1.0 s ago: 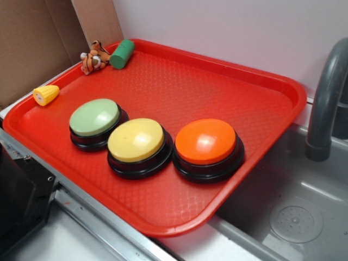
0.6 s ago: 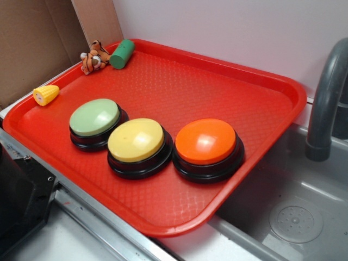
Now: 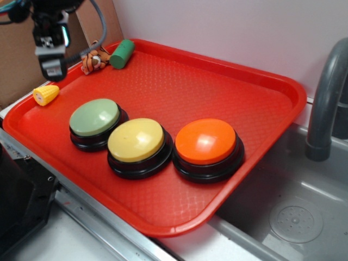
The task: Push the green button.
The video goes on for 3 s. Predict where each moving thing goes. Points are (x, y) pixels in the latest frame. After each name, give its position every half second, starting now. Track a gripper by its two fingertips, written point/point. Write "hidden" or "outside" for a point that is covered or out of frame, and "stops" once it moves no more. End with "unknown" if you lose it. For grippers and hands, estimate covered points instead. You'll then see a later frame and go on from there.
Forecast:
robot's right gripper: (66, 51)/(66, 75) (94, 88)/(85, 116) (108, 102)/(97, 128) (83, 74)/(73, 103) (51, 49)/(48, 75) (44, 31)/(48, 54) (32, 25)/(40, 44)

